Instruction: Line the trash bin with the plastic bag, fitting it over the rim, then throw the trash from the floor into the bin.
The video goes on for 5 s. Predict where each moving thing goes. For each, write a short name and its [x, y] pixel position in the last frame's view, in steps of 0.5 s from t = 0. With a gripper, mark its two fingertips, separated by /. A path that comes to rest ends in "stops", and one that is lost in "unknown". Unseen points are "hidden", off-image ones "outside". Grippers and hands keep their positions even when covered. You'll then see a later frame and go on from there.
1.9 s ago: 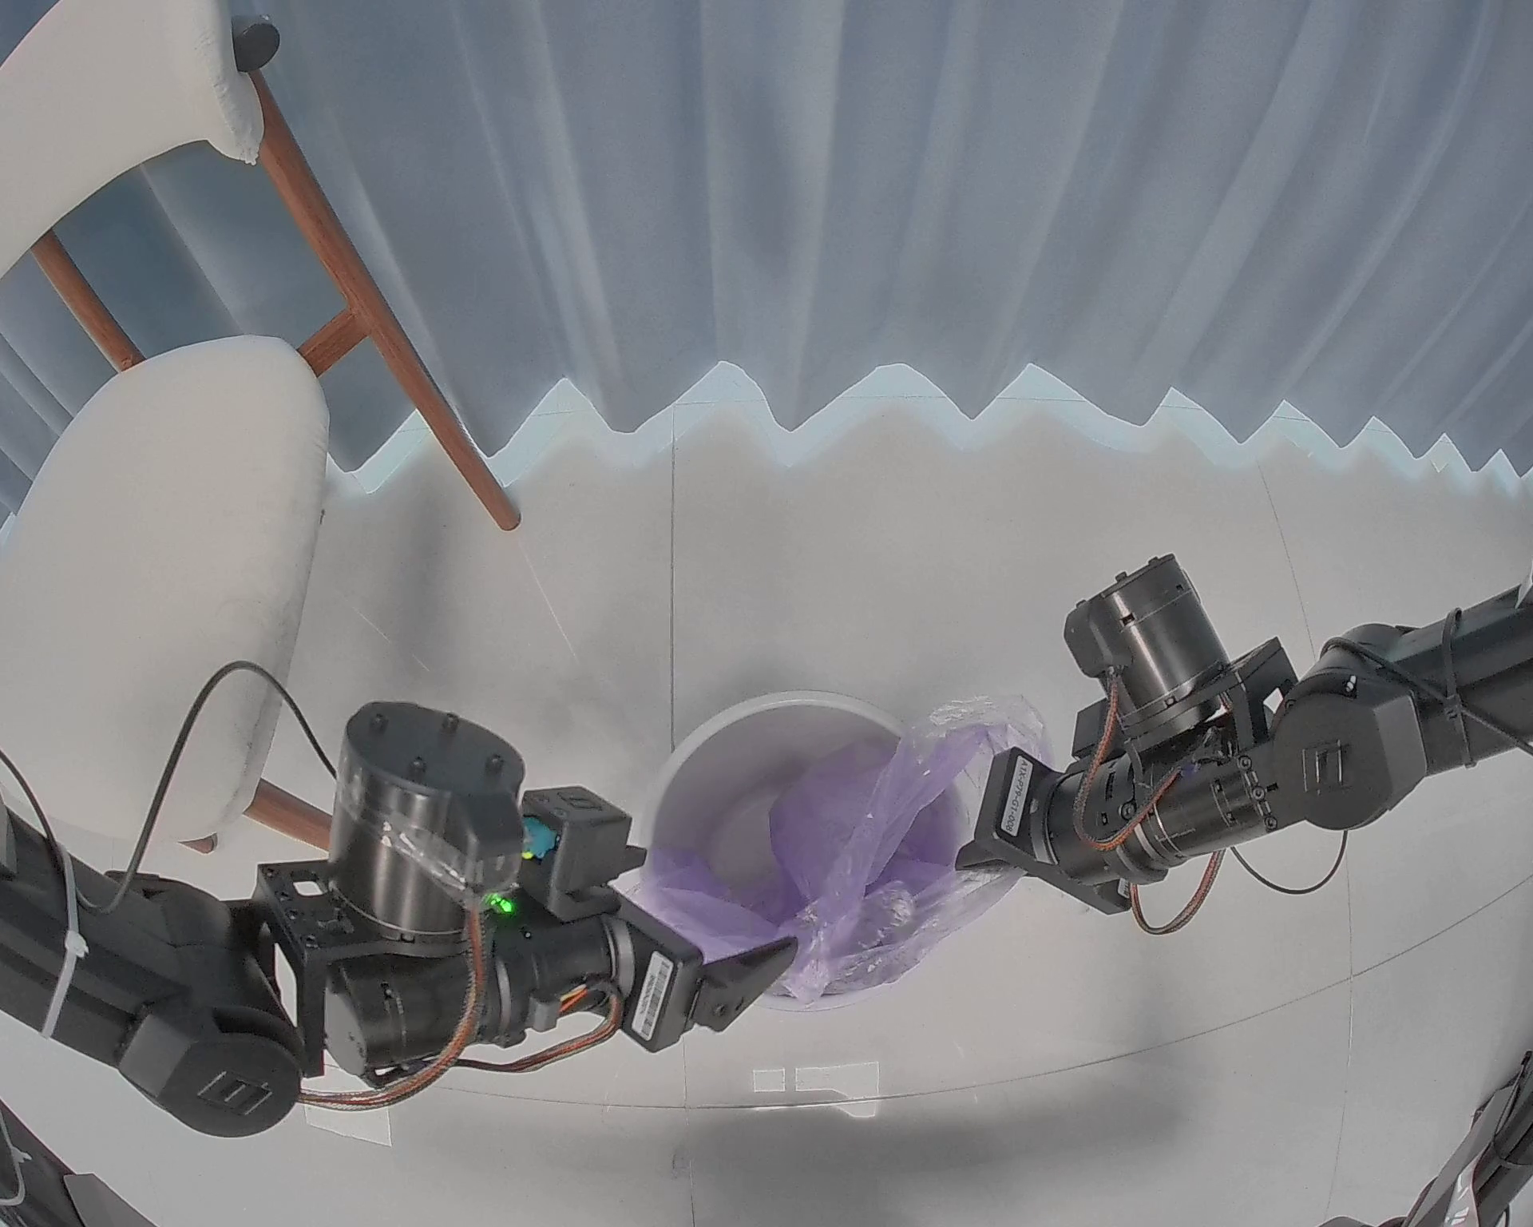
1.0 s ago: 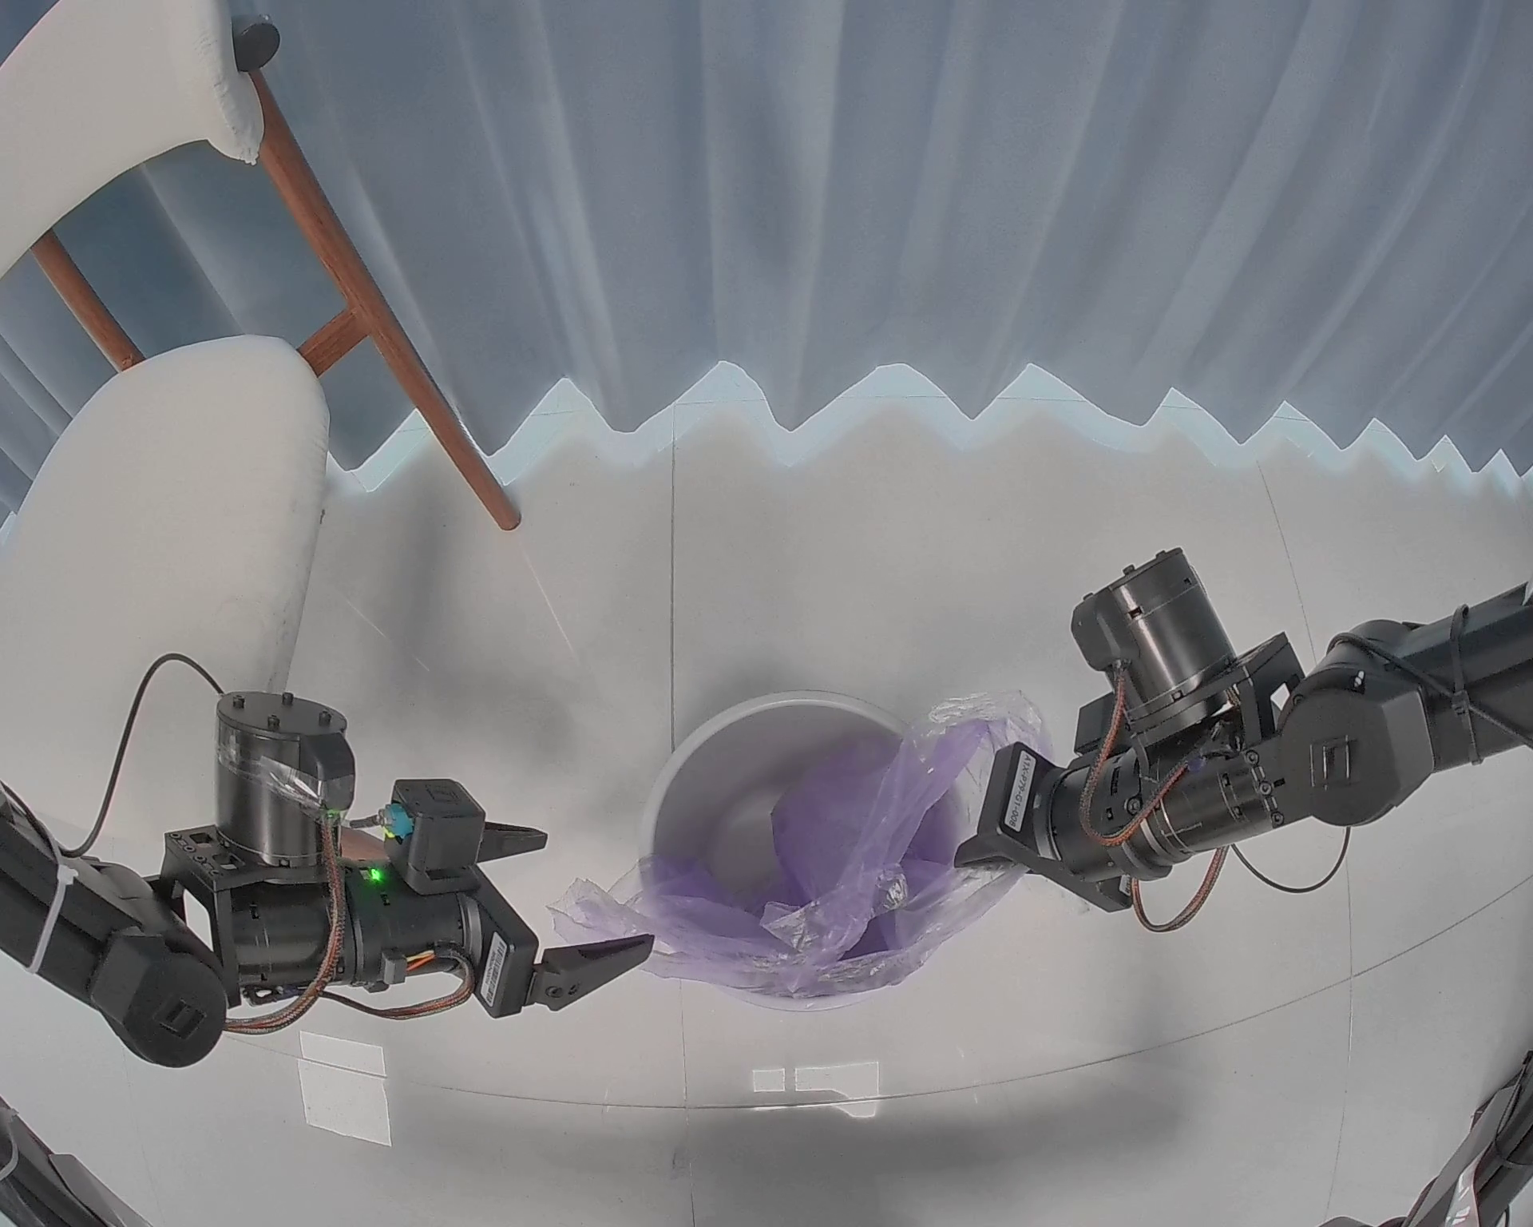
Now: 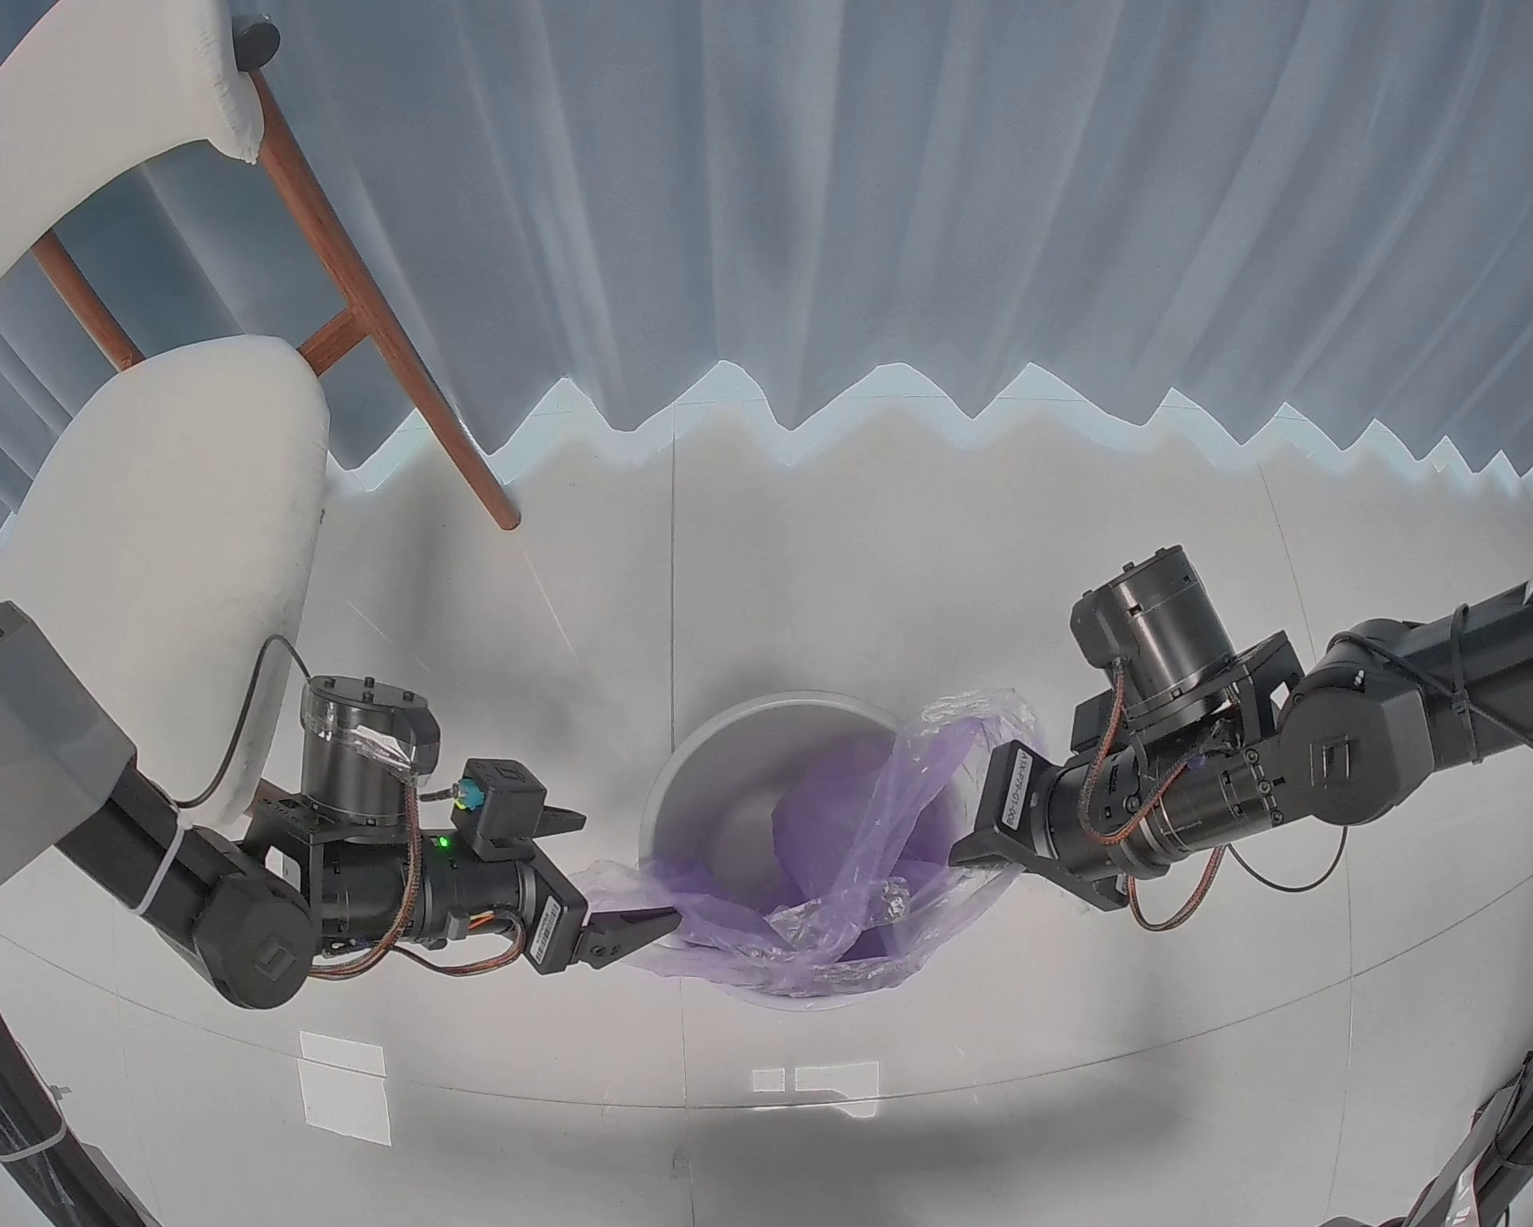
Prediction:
purple plastic bag: [843, 865] [843, 870] [843, 870] [846, 853] [835, 851] [813, 838] [789, 814] [809, 824] [820, 844] stops
robot's left gripper: [586, 822]/[677, 912] [620, 854]/[703, 944] [652, 909]/[656, 913] [613, 888]/[618, 893] [575, 858]/[581, 861] [542, 839]/[548, 839] [504, 822]/[510, 821] [468, 799]/[570, 780] [502, 733]/[606, 787] [528, 704]/[612, 821] [548, 777]/[612, 910]
robot's right gripper: [960, 862]/[967, 865] [957, 864]/[964, 867] [961, 864]/[967, 867] [972, 838]/[978, 841] [983, 851]/[989, 854] [992, 828]/[998, 829] [998, 763]/[1004, 764] [1002, 797]/[1007, 798] [1001, 833]/[1007, 833] stops

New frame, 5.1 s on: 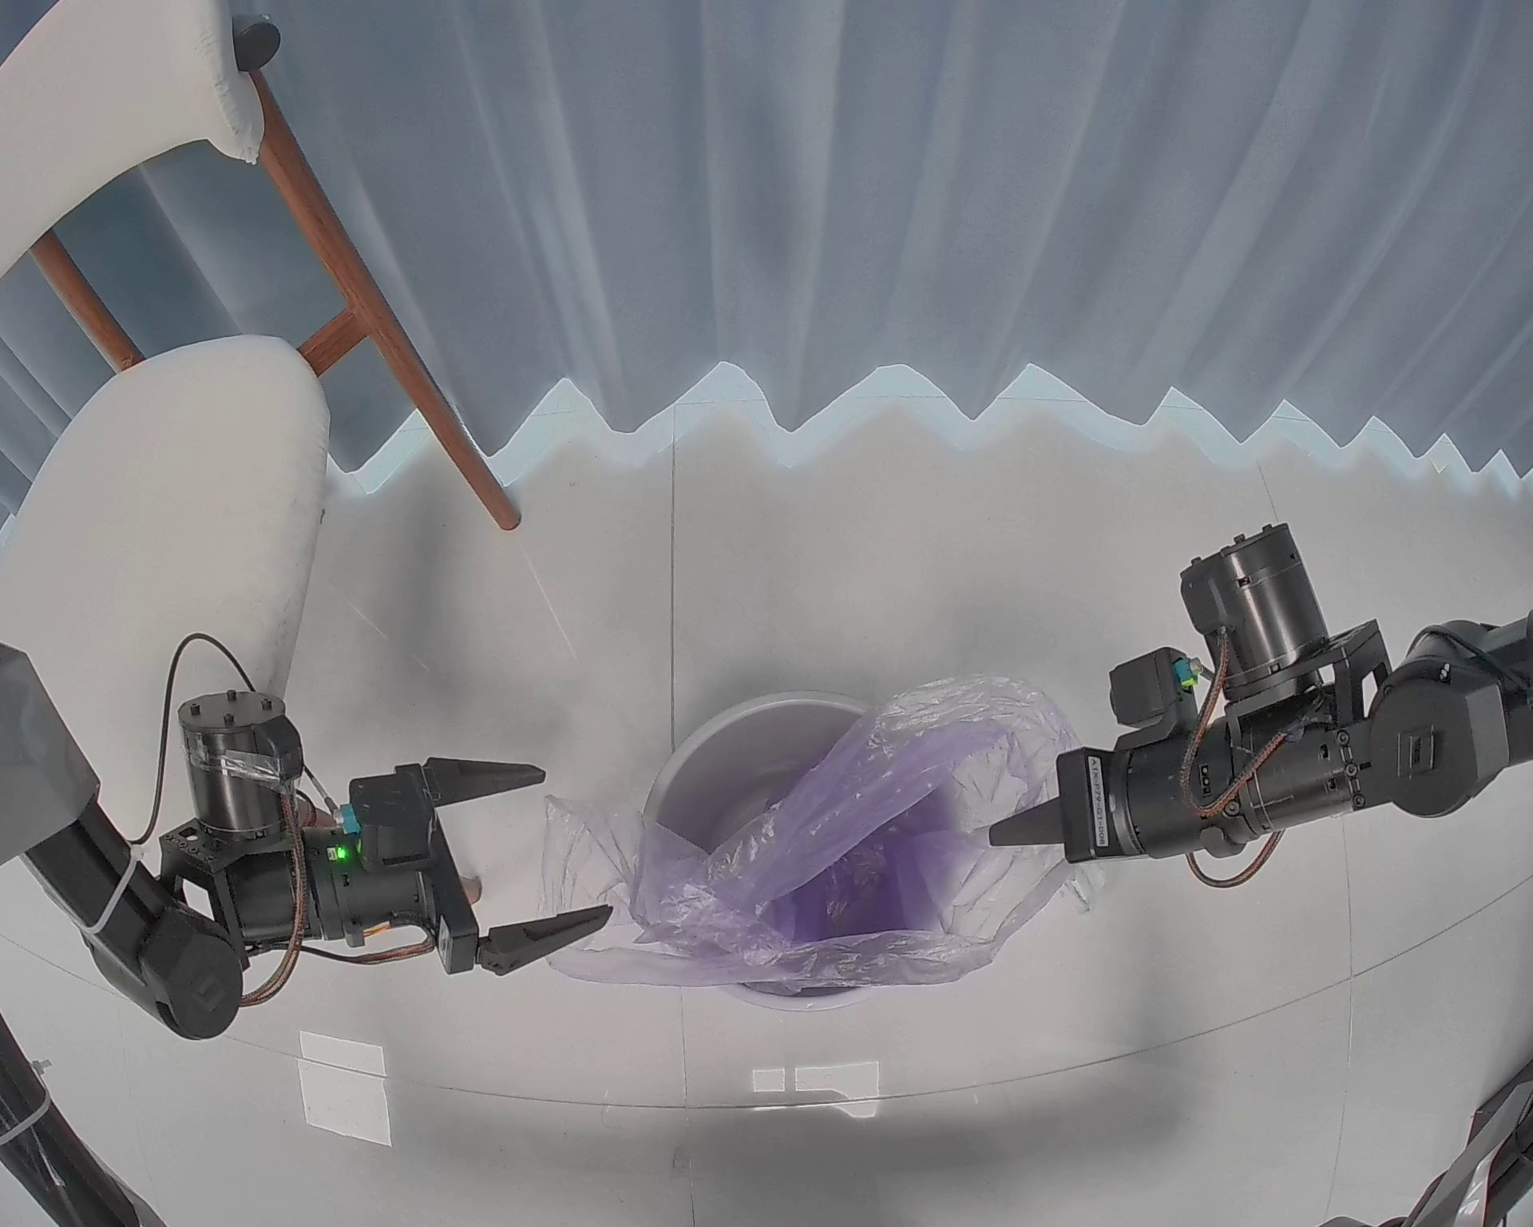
purple plastic bag: [826, 853] [828, 856] [826, 859] [822, 861] [822, 865] [819, 867] [819, 857] [814, 808] [774, 746] [770, 716] [799, 720]
robot's left gripper: [542, 777]/[605, 909] [617, 742]/[675, 883] [575, 791]/[628, 925] [589, 795]/[645, 914] [623, 864]/[626, 869] [584, 887]/[588, 889] [586, 820]/[591, 819] [648, 790]/[653, 788] [601, 716]/[606, 712] [564, 696]/[568, 691] [600, 744]/[604, 740]
robot's right gripper: [1001, 841]/[1006, 841] [1000, 838]/[1006, 838] [1000, 838]/[1006, 838] [993, 844]/[999, 844] [999, 849]/[1005, 849] [1019, 862]/[1024, 861] [1023, 864]/[1029, 863] [1013, 781]/[1019, 782] [958, 655]/[964, 658] [949, 616]/[954, 619] [978, 641]/[982, 643]

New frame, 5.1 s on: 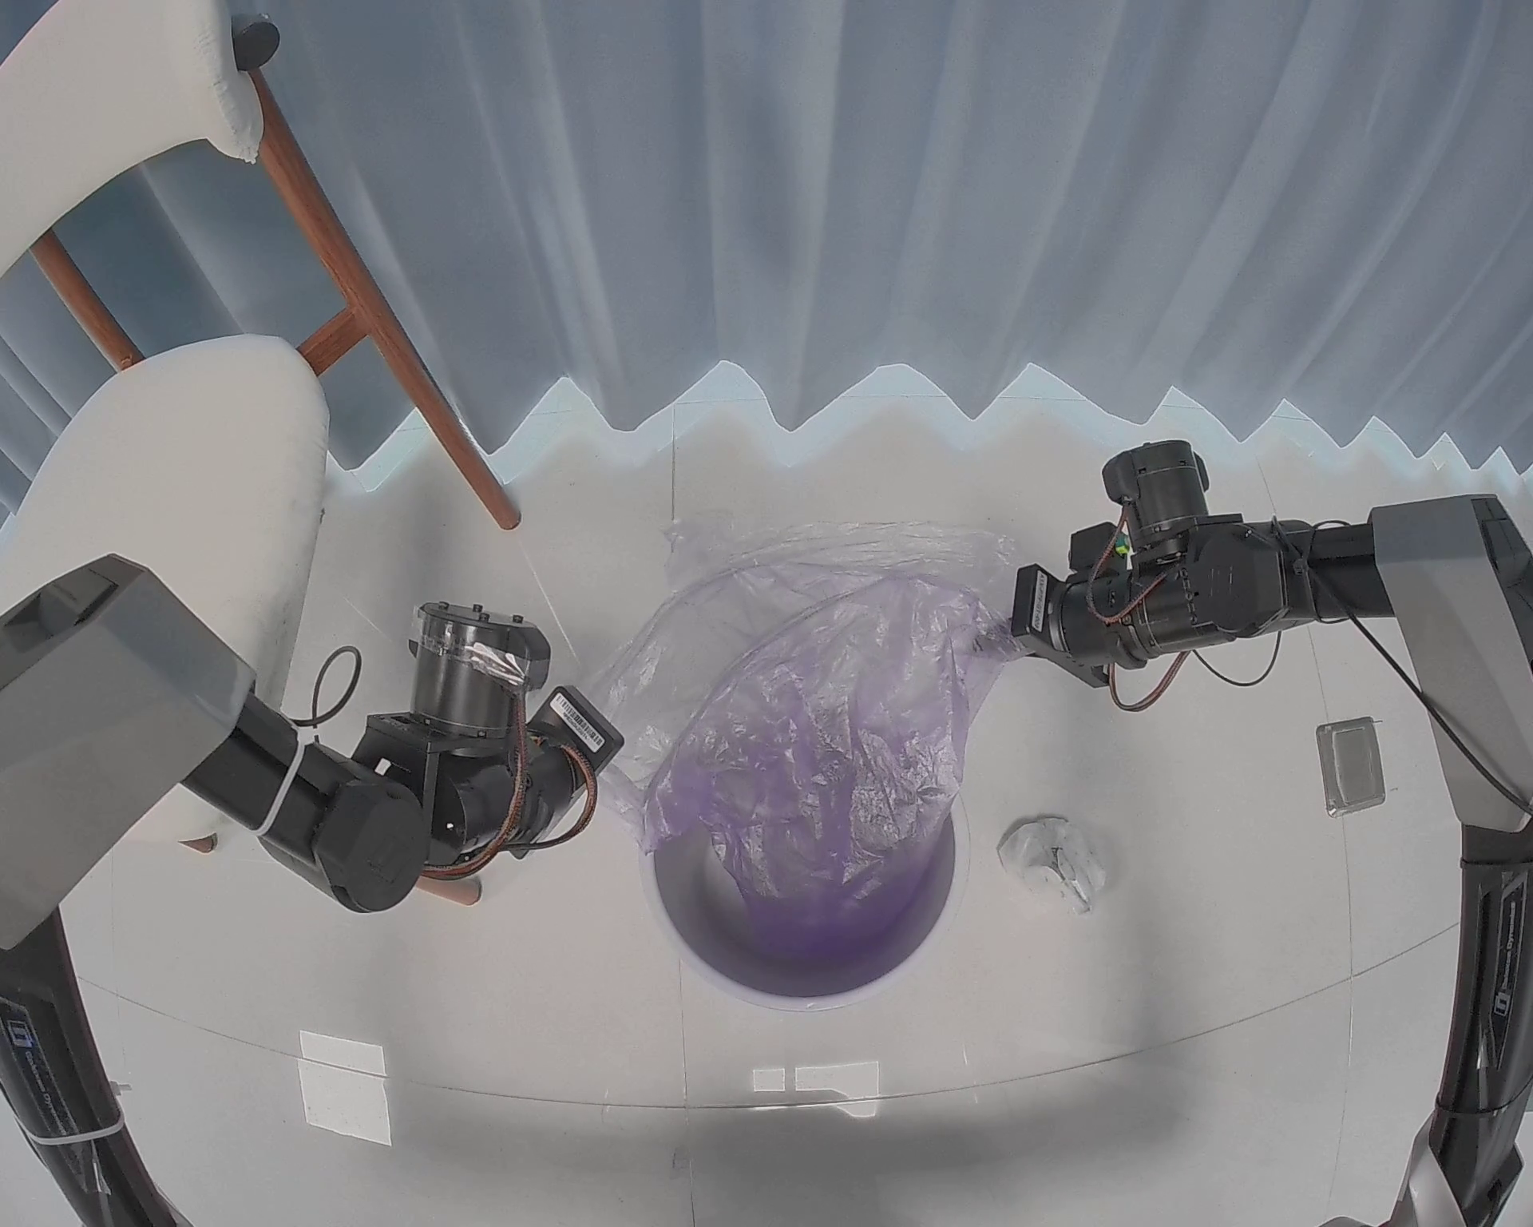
purple plastic bag: [805, 724] [817, 764] [815, 775] [812, 781] [805, 805] [800, 798] [790, 803] [780, 808] [775, 812] [772, 818] [775, 825]
robot's left gripper: [600, 756]/[604, 751] [584, 794]/[588, 790] [581, 818]/[584, 813] [566, 852]/[570, 848] [545, 885]/[550, 881] [549, 863]/[553, 859] [551, 868]/[556, 864] [556, 865]/[560, 861] [552, 877]/[557, 874] stops
robot's right gripper: [983, 649]/[987, 651] [999, 697]/[1004, 699] [996, 715]/[1000, 717] [1001, 695]/[1005, 698] [1018, 725]/[1028, 729] [1008, 662]/[1053, 761] [904, 675]/[966, 800] [870, 719]/[901, 783] [908, 866]/[913, 873] [823, 685]/[911, 794] [829, 784]/[834, 789]

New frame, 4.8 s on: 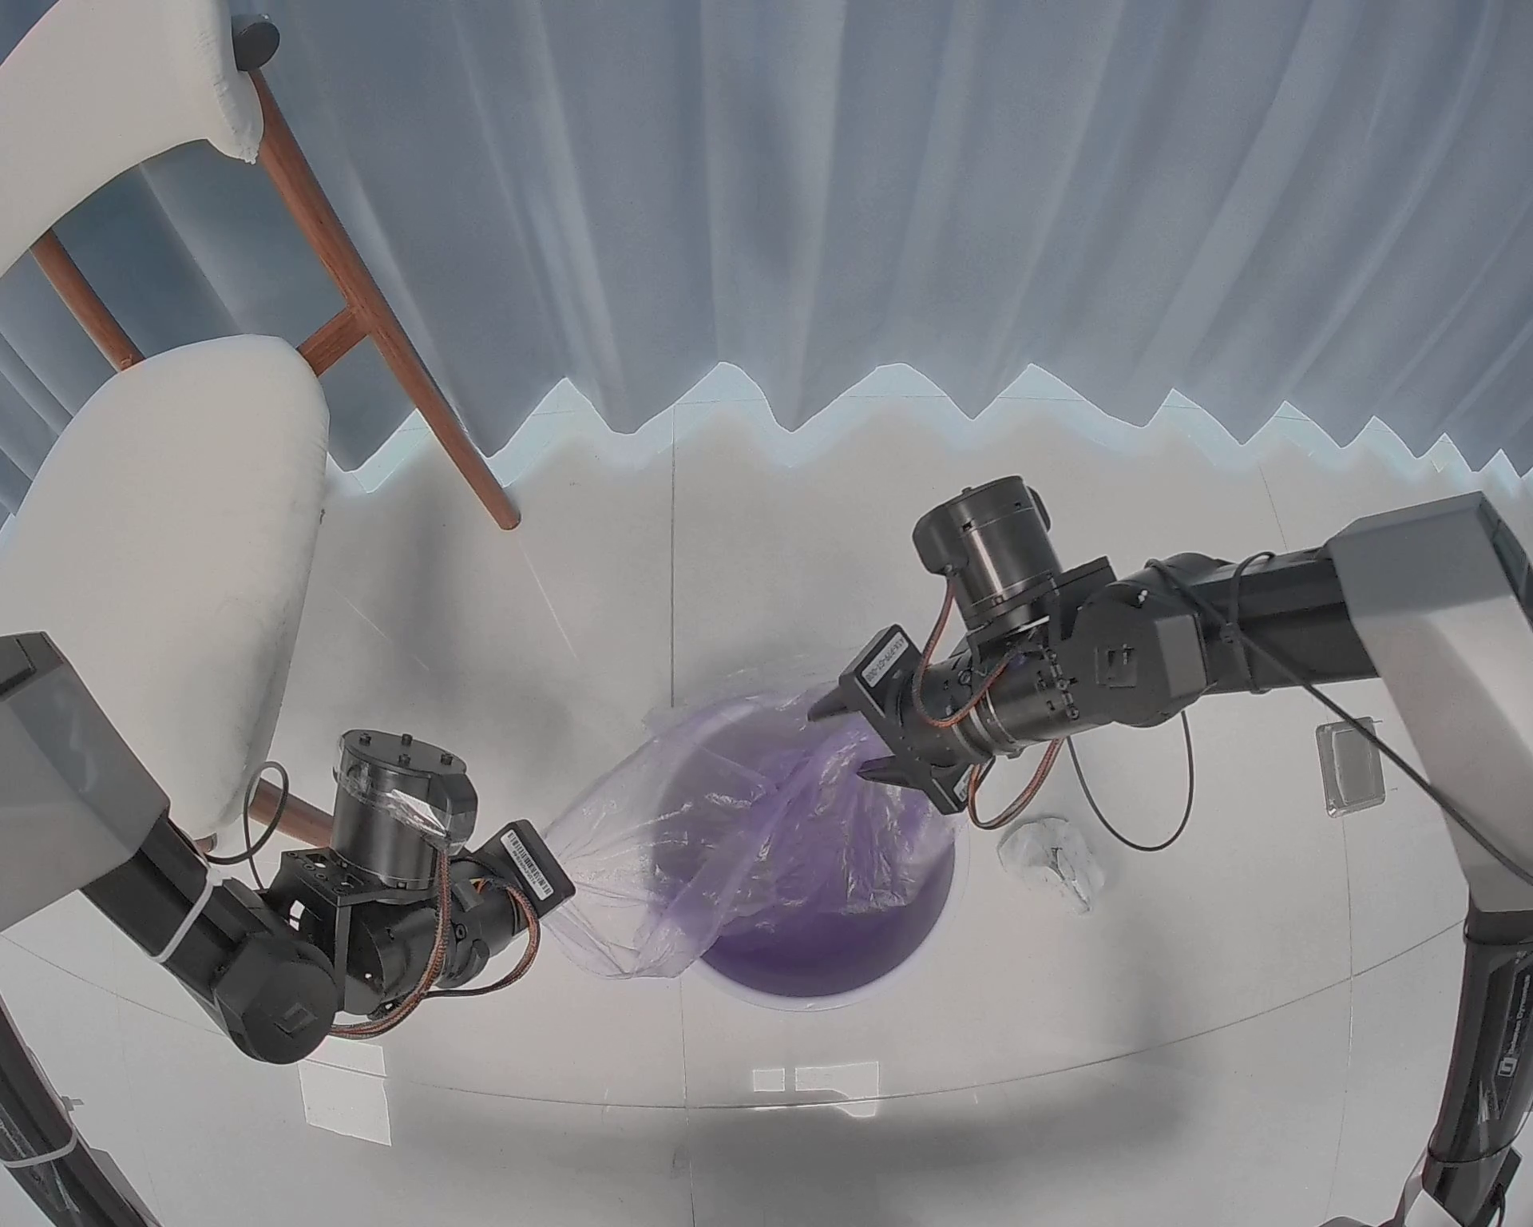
purple plastic bag: [769, 822] [783, 829] [798, 836] [793, 835] [781, 836] [788, 844] [794, 824] [800, 816] stops
round white trash bin: [807, 848] [807, 848] [807, 848] [807, 847] [807, 844] [807, 844] [812, 825] stops
robot's left gripper: [555, 878]/[559, 874] [551, 876]/[555, 873] [551, 892]/[556, 889] [562, 932]/[567, 929] [555, 929]/[560, 927] [561, 941]/[567, 940] [571, 910]/[576, 909] [541, 895]/[646, 873] [496, 875]/[604, 853] [486, 890]/[597, 876] [427, 854]/[525, 822]
robot's right gripper: [819, 722]/[864, 775] [870, 855]/[875, 860] [936, 967]/[942, 970] [951, 1003]/[956, 1005] [948, 998]/[953, 1000] [972, 989]/[977, 990] [998, 960]/[1015, 966] [983, 918]/[1072, 956] [995, 777]/[1082, 786] [940, 710]/[1029, 686] [951, 683]/[967, 680]

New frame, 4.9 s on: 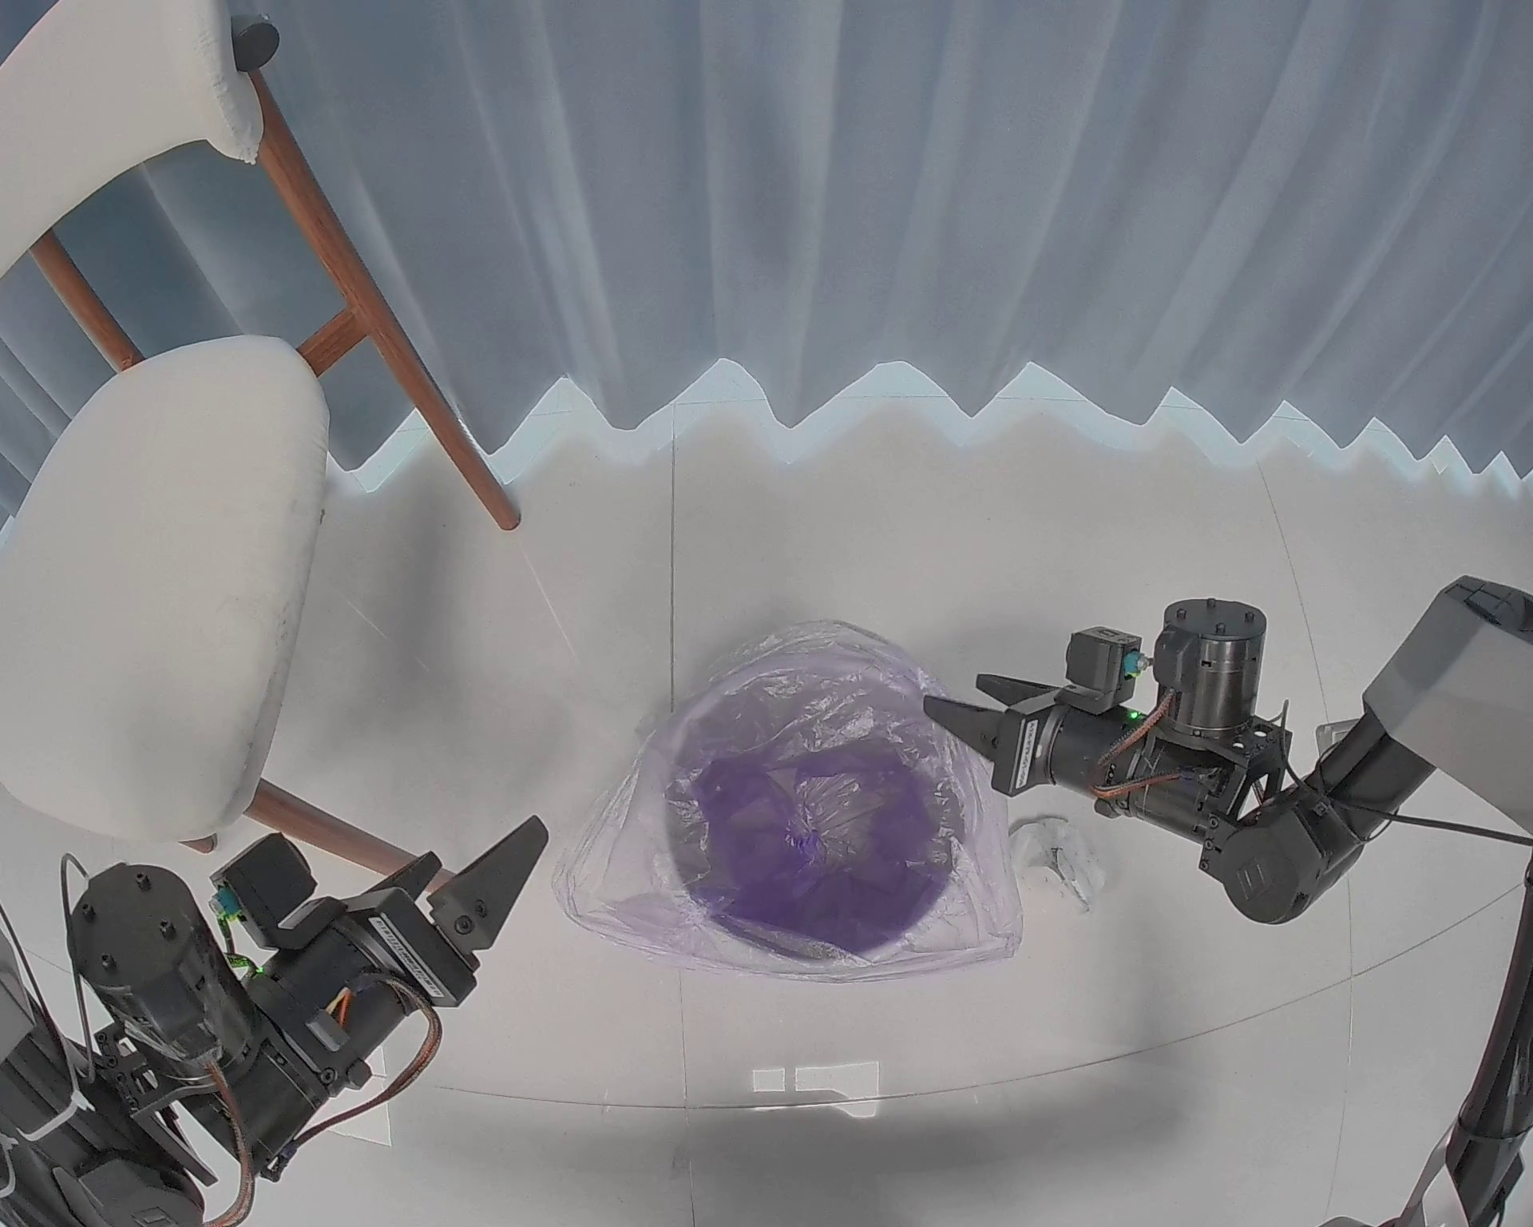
robot's left gripper: [436, 860]/[536, 831] [411, 840]/[499, 798] [417, 845]/[495, 792] [421, 852]/[502, 797] [434, 860]/[518, 808] [429, 857]/[490, 785] [510, 901]/[562, 813] [568, 915]/[618, 838] [579, 920]/[639, 859] [561, 910]/[637, 864] [550, 884]/[634, 845]
robot's right gripper: [935, 705]/[982, 690] [990, 637]/[993, 639] [981, 649]/[982, 654] [957, 698]/[959, 702] [950, 658]/[978, 718] [1122, 609]/[1141, 718] [1244, 723]/[1268, 842] [1301, 745]/[1315, 863] [1311, 747]/[1321, 867] stops

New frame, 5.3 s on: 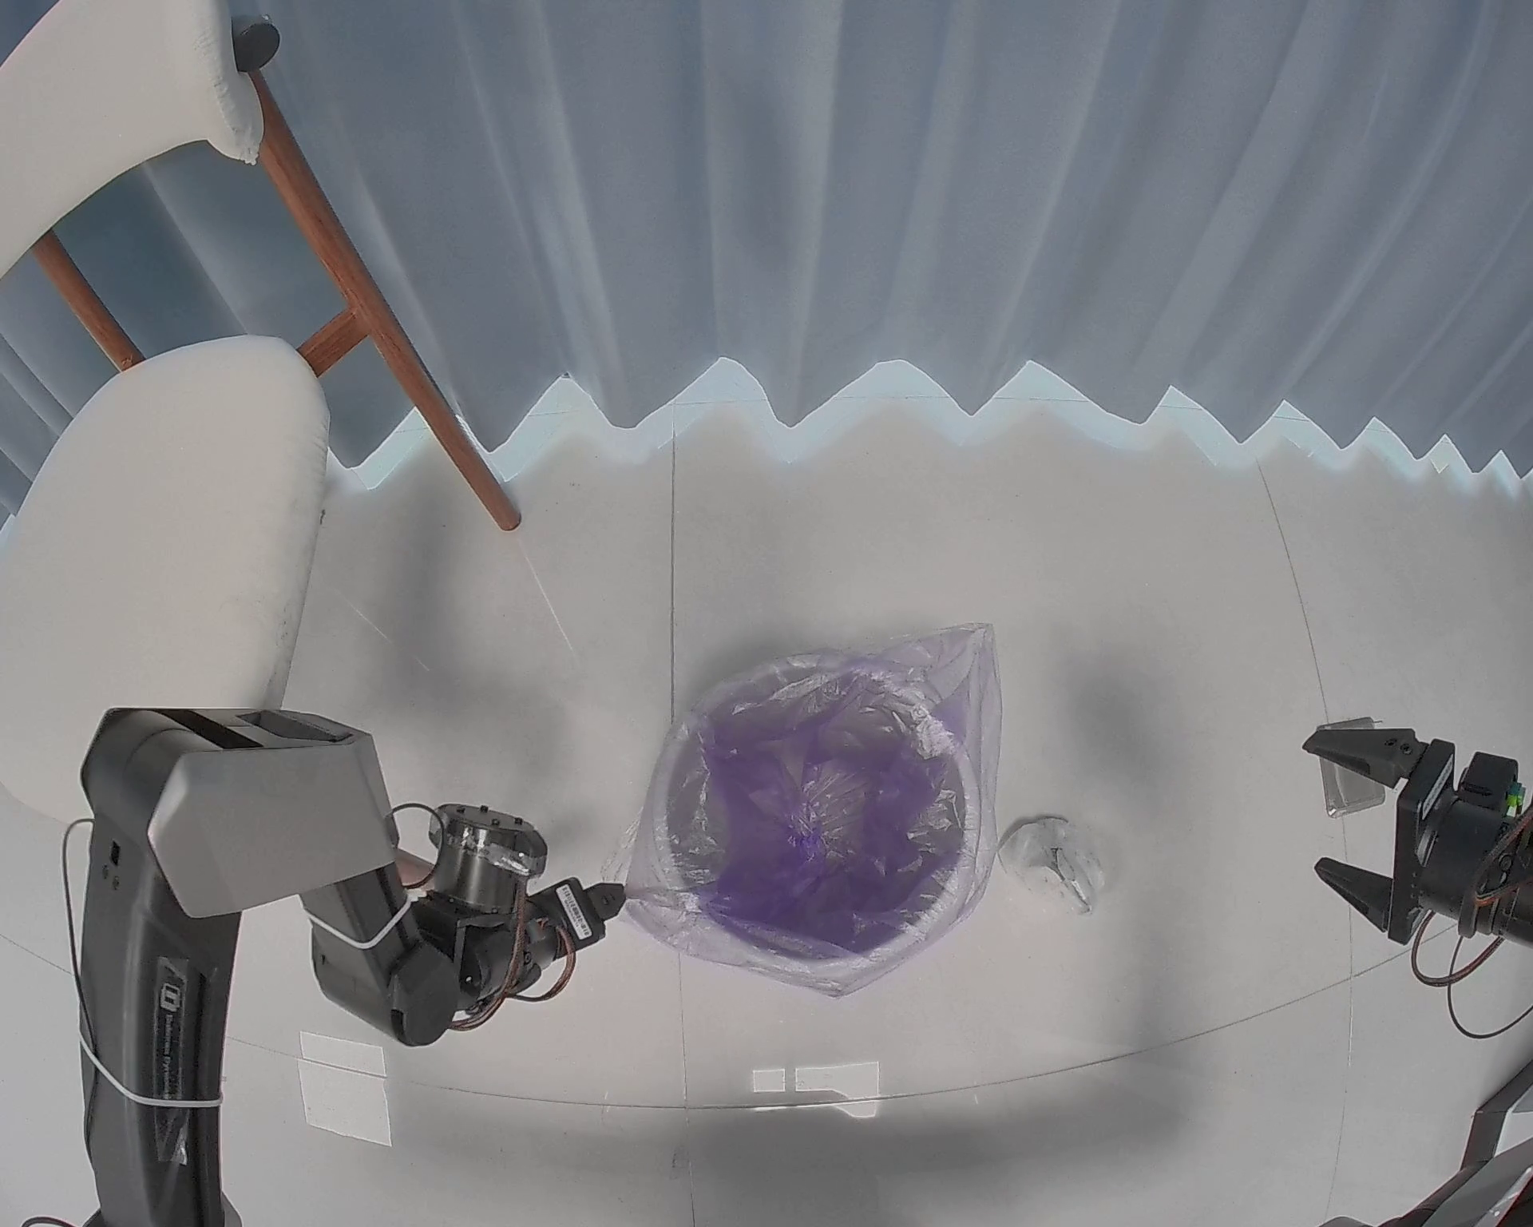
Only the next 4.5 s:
purple plastic bag: [817, 810] [814, 810] [814, 810] [814, 810] [814, 808] [795, 783] [748, 738] [738, 721] [738, 712] [738, 702]
round white trash bin: [814, 815] [814, 815] [814, 815] [814, 815] [814, 815] [793, 790] [746, 743] [735, 726] [734, 716] [733, 707]
robot's left gripper: [533, 933]/[620, 894] [503, 885]/[590, 843] [576, 864]/[680, 836] [646, 815]/[762, 798] [641, 822]/[743, 807] [654, 812]/[668, 808] [584, 797]/[598, 790] [558, 785]/[573, 777] [561, 768]/[575, 760] [562, 767]/[576, 759]
robot's right gripper: [1312, 751]/[1323, 870] [1303, 770]/[1316, 887] [1301, 780]/[1315, 896] [1298, 802]/[1312, 917] [1298, 809]/[1311, 925] [1324, 800]/[1331, 917] [1287, 855]/[1308, 936] [1156, 848]/[1196, 908] [998, 855]/[1079, 887] [944, 817]/[1032, 855]

